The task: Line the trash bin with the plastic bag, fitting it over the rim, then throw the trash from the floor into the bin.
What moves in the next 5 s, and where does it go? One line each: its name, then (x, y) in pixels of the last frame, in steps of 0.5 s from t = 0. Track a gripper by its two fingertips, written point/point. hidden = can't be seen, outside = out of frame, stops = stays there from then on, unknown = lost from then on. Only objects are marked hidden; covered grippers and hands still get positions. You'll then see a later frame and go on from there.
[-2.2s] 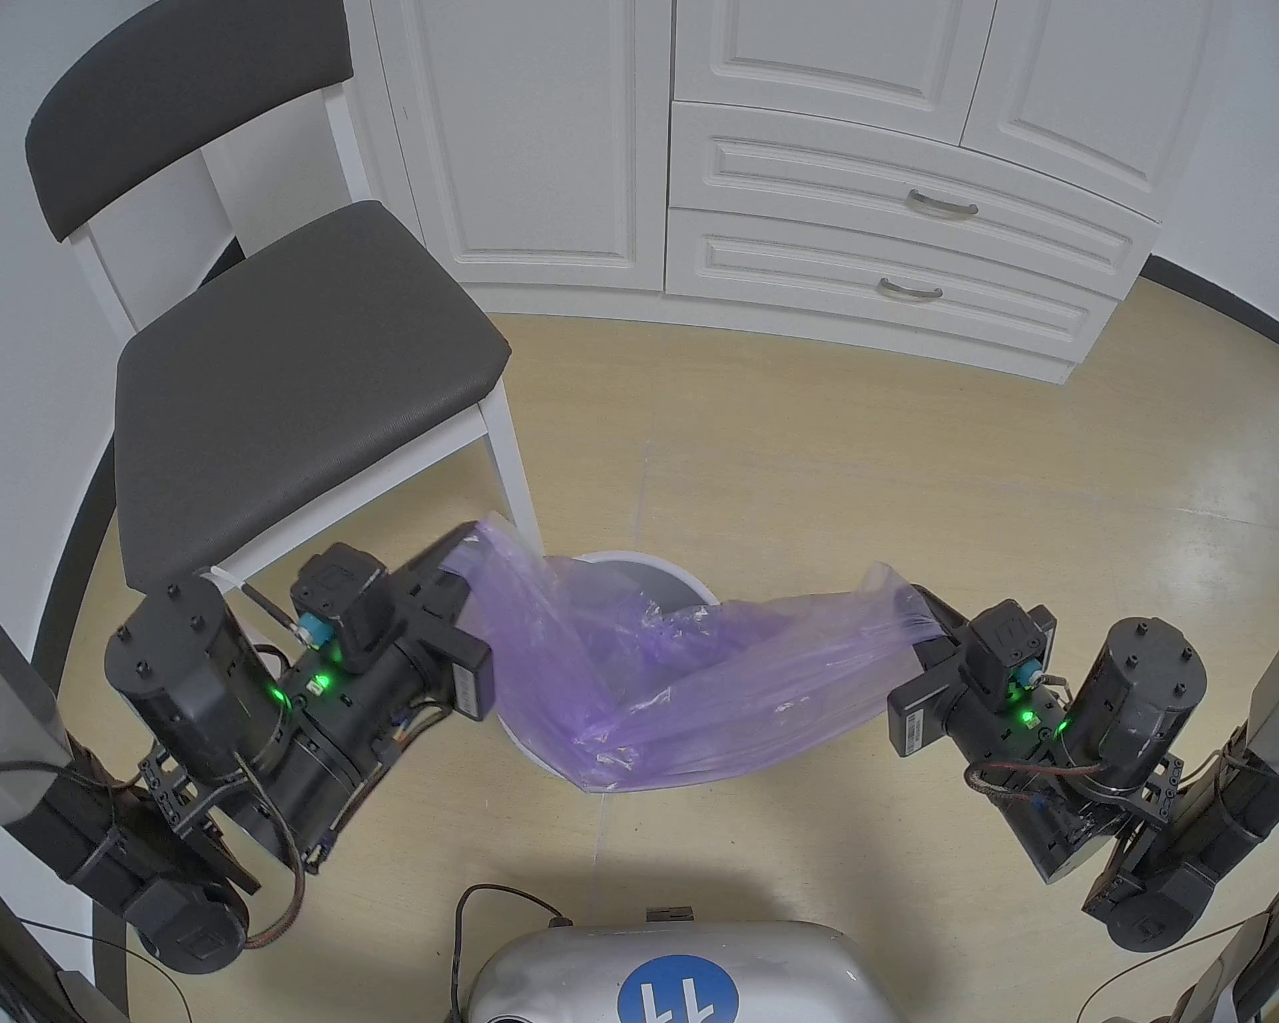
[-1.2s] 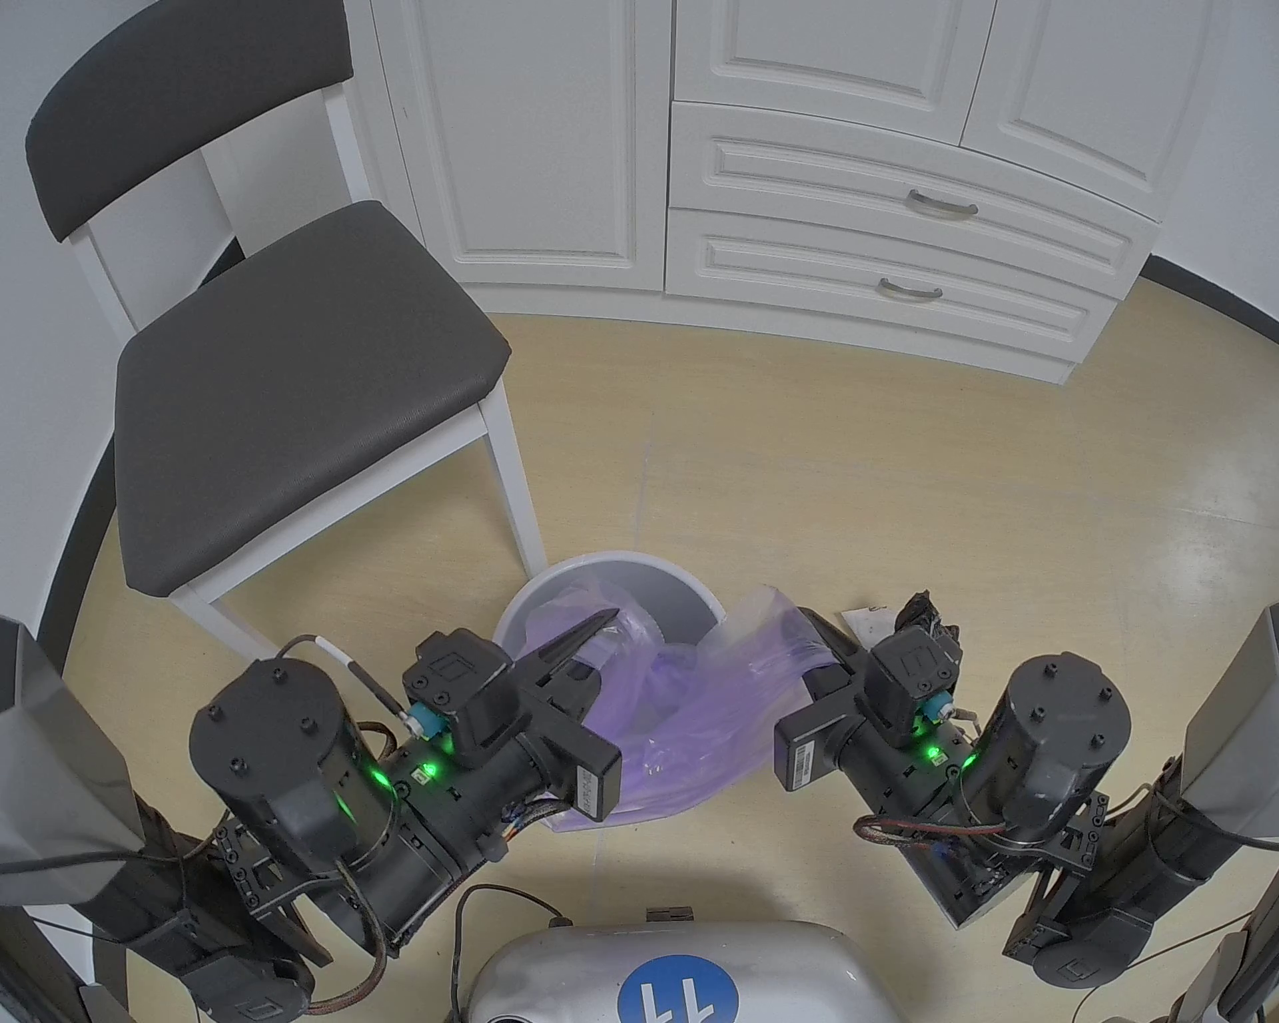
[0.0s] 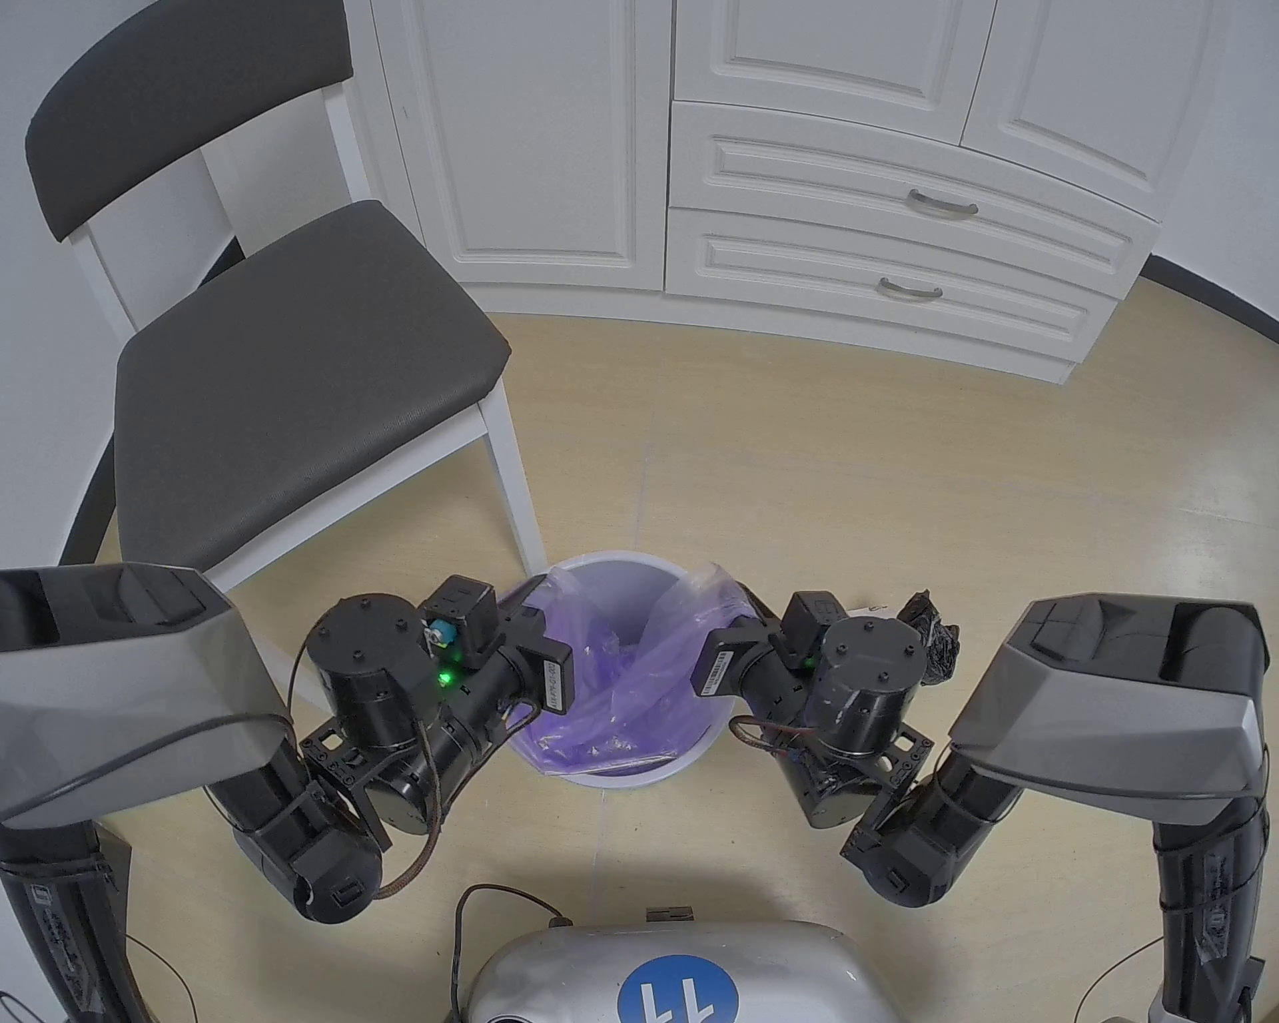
purple plastic bag: (627, 677) (627, 684) (630, 683) (632, 665) (635, 667) (630, 681) (628, 702) (629, 720) (630, 737) (632, 725) (621, 716)
robot's left gripper: (543, 585)/(550, 587) (586, 613)/(592, 614) (544, 594)/(550, 594) (459, 538)/(464, 538) (422, 584)/(427, 586) (410, 624)/(415, 626) (397, 664)/(402, 666) (396, 691)/(400, 695) (412, 721)/(416, 725) (439, 680)/(443, 684) (445, 645)/(451, 647)
robot's right gripper: (727, 590)/(732, 590) (716, 625)/(721, 625) (750, 611)/(755, 611) (829, 583)/(834, 583) (858, 603)/(863, 603) (864, 656)/(869, 655) (867, 683)/(871, 681) (875, 714)/(879, 711) (870, 734)/(874, 731) (841, 707)/(845, 705) (807, 648)/(812, 647)

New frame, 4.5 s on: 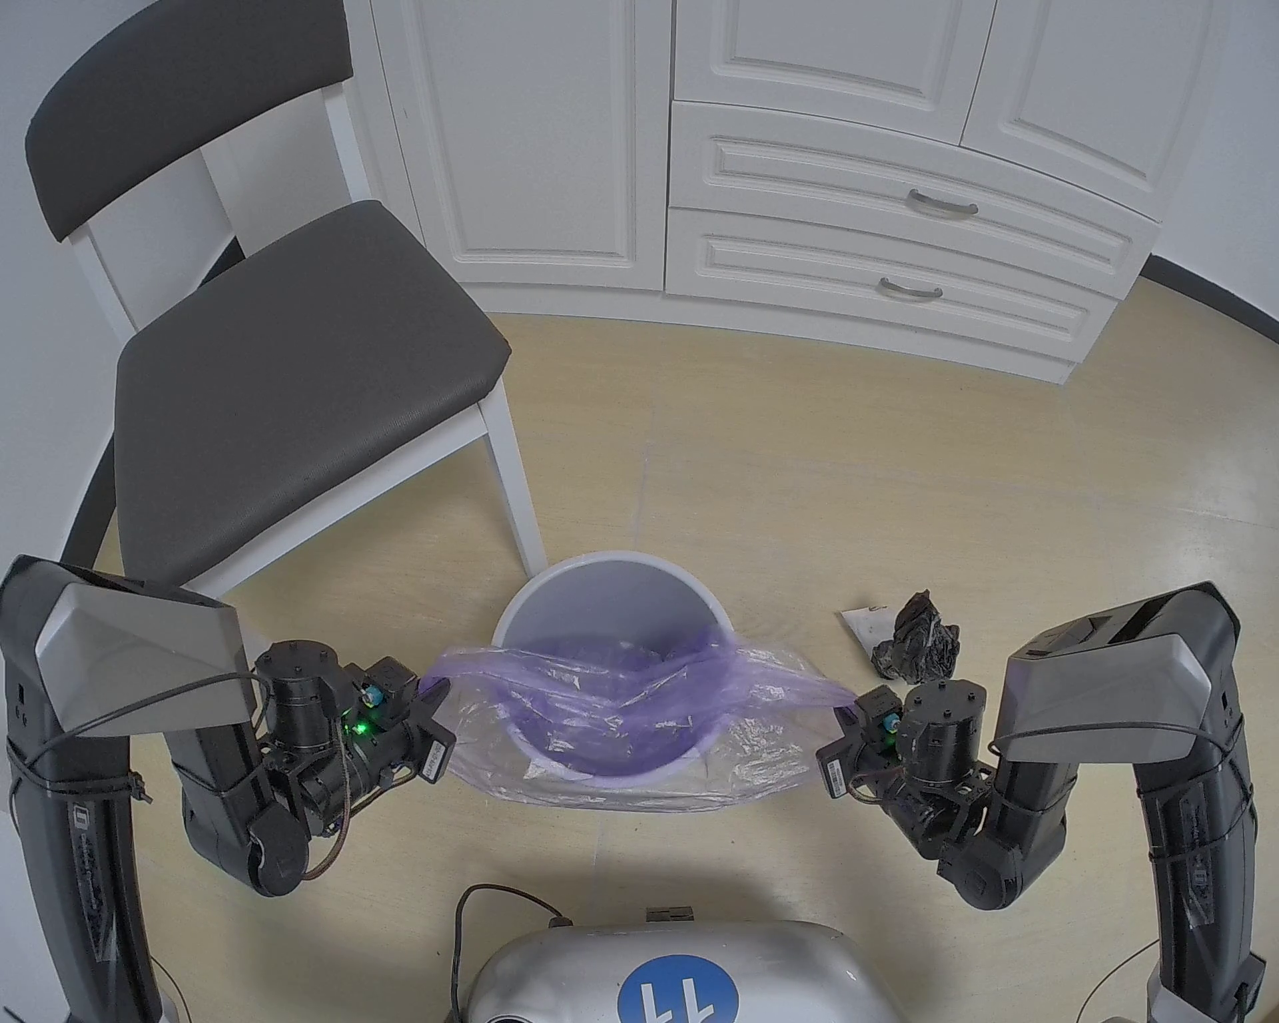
robot's left gripper: (439, 680)/(443, 684) (445, 645)/(451, 647) (435, 641)/(440, 643) (432, 665)/(437, 668) (416, 666)/(420, 668) (417, 664)/(422, 667) (416, 662)/(421, 664) (413, 664)/(418, 667) (406, 670)/(411, 672) (409, 665)/(414, 668) (416, 648)/(421, 650)
robot's right gripper: (841, 707)/(845, 705) (807, 648)/(812, 647) (817, 639)/(822, 638) (838, 683)/(843, 682) (840, 710)/(845, 708) (816, 725)/(841, 713) (795, 776)/(859, 725) (851, 765)/(899, 715) (879, 757)/(921, 707) (875, 716)/(931, 670) (783, 699)/(885, 655)

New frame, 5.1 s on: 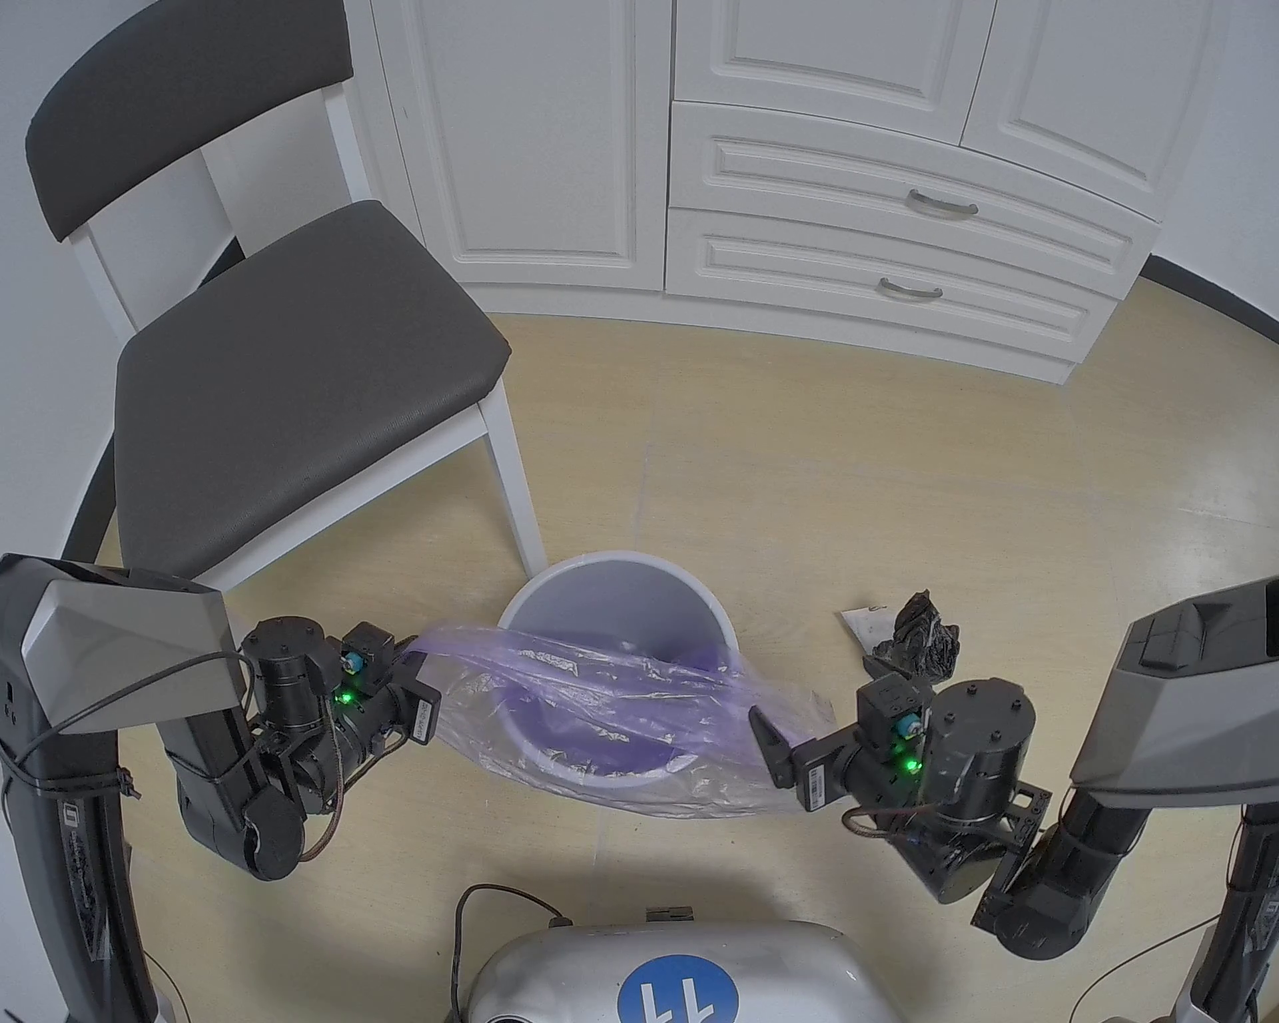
purple plastic bag: (621, 723) (618, 725) (616, 725) (618, 725) (621, 725) (621, 725) (621, 725) (621, 725) (625, 721) (627, 705) (631, 676)
robot's left gripper: (417, 643)/(422, 646) (379, 633)/(468, 679) (372, 627)/(464, 684) (364, 572)/(467, 637) (326, 526)/(438, 588) (280, 489)/(390, 540) (269, 475)/(374, 525) (273, 485)/(377, 534) (276, 493)/(379, 544) stops
robot's right gripper: (760, 712)/(866, 664) (737, 732)/(845, 679) (739, 732)/(847, 678) (723, 682)/(825, 608) (647, 770)/(712, 659) (594, 734)/(640, 611) (595, 707)/(639, 604) (612, 703)/(652, 608) (632, 706)/(667, 626) (639, 644)/(641, 639) (645, 543)/(647, 539)

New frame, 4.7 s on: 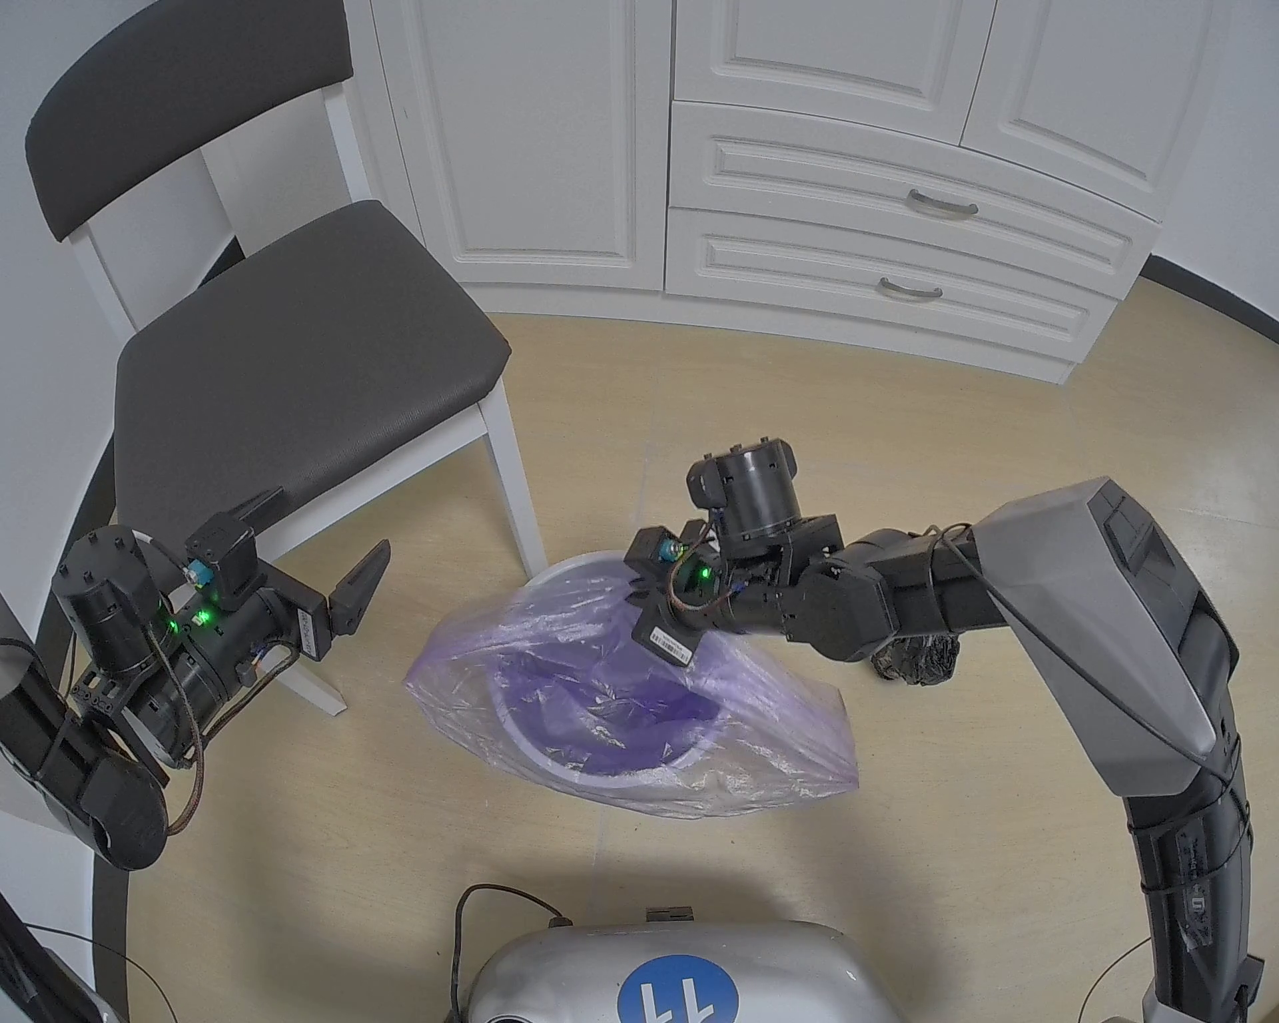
purple plastic bag: (627, 695) (633, 663) (631, 653) (630, 644) (630, 643) (633, 656) (633, 657) (633, 659) (633, 655) (631, 649) (628, 644)
robot's left gripper: (278, 495)/(381, 546) (278, 496)/(380, 547) (284, 503)/(386, 558) (293, 509)/(394, 564) (334, 528)/(436, 582) (446, 572)/(553, 603) (434, 565)/(536, 585) (438, 586)/(535, 613) (418, 582)/(512, 605) (388, 566)/(479, 586) (382, 559)/(471, 576)
robot's right gripper: (629, 595)/(632, 590) (651, 507)/(654, 503) (661, 461)/(672, 452) (585, 456)/(669, 389) (645, 516)/(745, 466) (775, 558)/(880, 563) (733, 686)/(844, 662) (731, 680)/(834, 657) (762, 659)/(859, 644) (750, 592)/(846, 591) (745, 568)/(837, 575)

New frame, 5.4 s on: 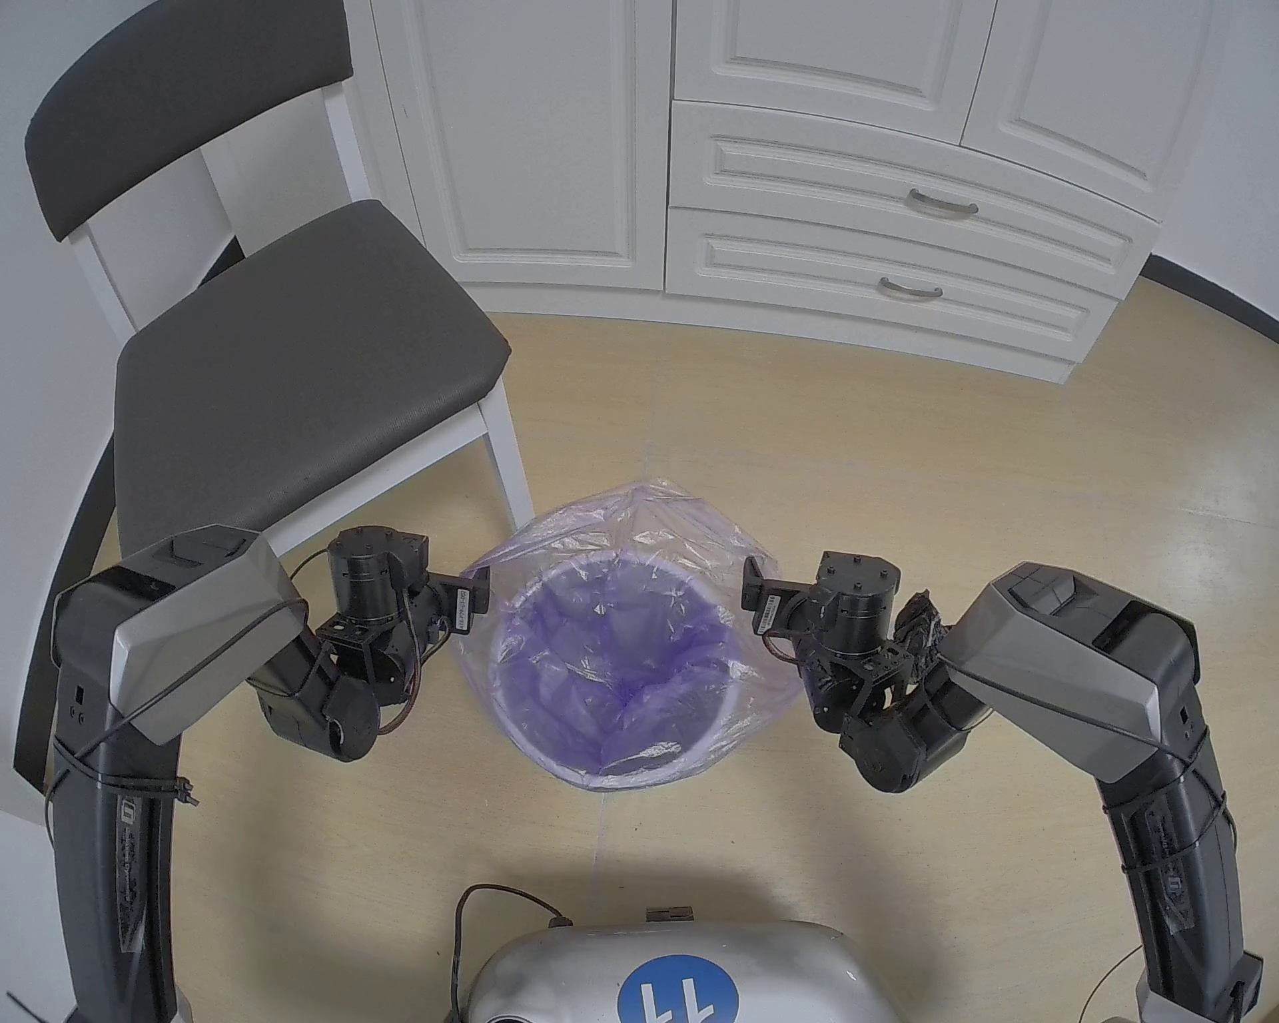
purple plastic bag: (626, 639) (623, 652) (621, 666) (618, 680) (615, 693) stops
robot's left gripper: (393, 555)/(480, 569) (388, 592)/(473, 610) (363, 603)/(448, 632) (371, 607)/(456, 639) (384, 647)/(466, 681) (392, 672)/(471, 707) (397, 666)/(476, 694) (378, 632)/(460, 662) (394, 611)/(481, 644) (441, 651)/(527, 685) (443, 658)/(529, 692)
robot's right gripper: (756, 563)/(843, 575) (762, 589)/(846, 599) (775, 605)/(862, 609) (784, 668)/(873, 652) (766, 700)/(851, 687) (770, 710)/(852, 698) (782, 693)/(863, 685) (797, 673)/(883, 661) (769, 663)/(860, 649) (760, 670)/(852, 654) (729, 659)/(824, 645)

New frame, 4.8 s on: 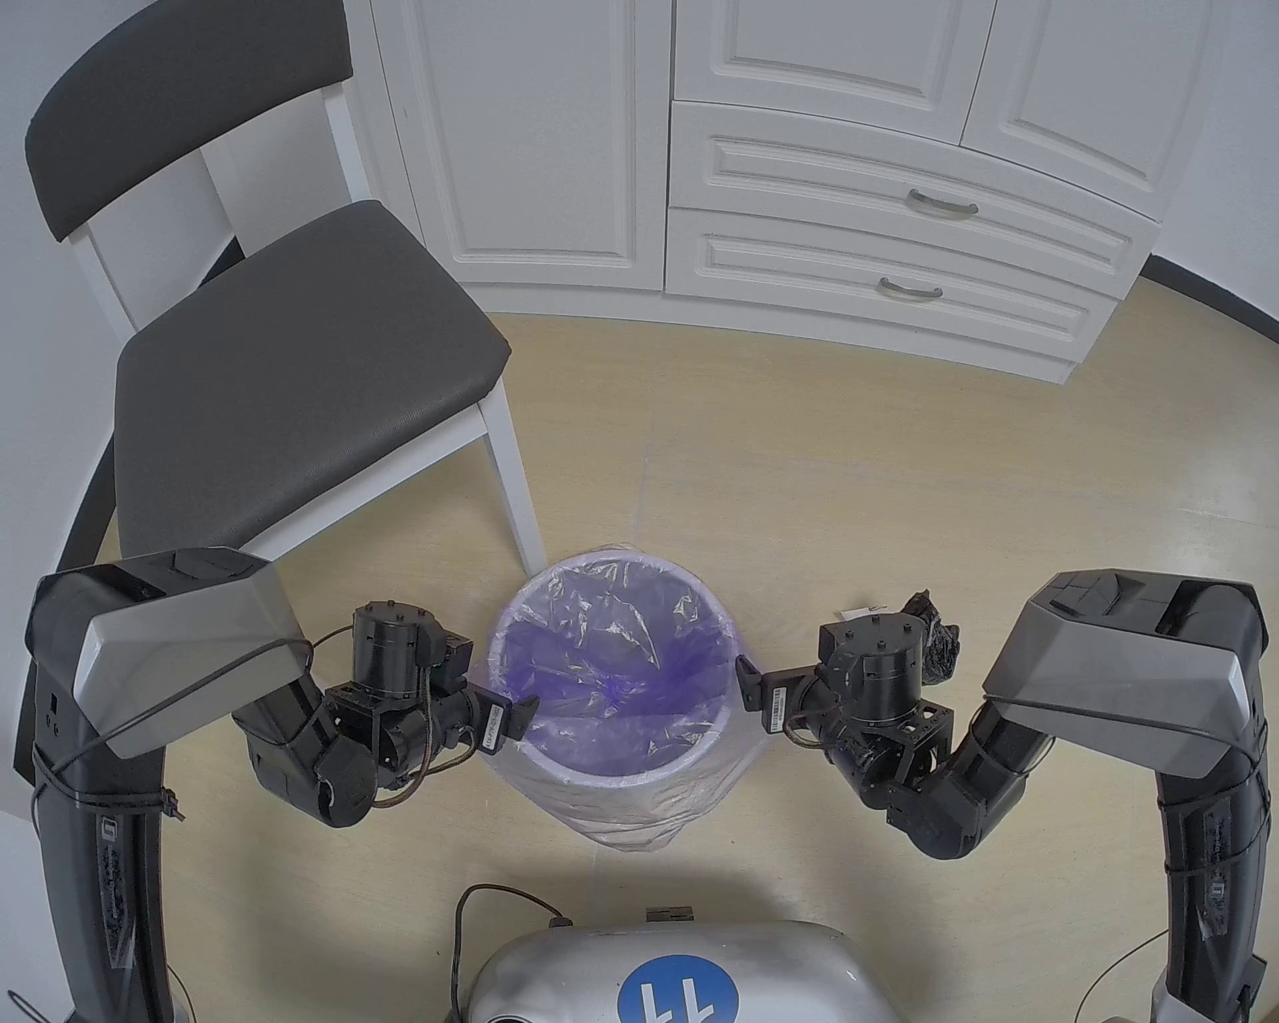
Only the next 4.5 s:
robot's left gripper: (446, 664)/(530, 699) (441, 651)/(527, 685) (440, 649)/(527, 683) (438, 645)/(525, 679) (432, 633)/(520, 666) (411, 609)/(502, 640) (389, 589)/(480, 618) (381, 581)/(472, 609) stops
robot's right gripper: (745, 662)/(838, 647) (710, 648)/(803, 642) (700, 695)/(792, 684) (678, 725)/(773, 707) (710, 657)/(808, 641) (657, 628)/(729, 607) (630, 640)/(635, 638) (634, 671)/(638, 670) (632, 633)/(637, 631) (664, 603)/(669, 602)

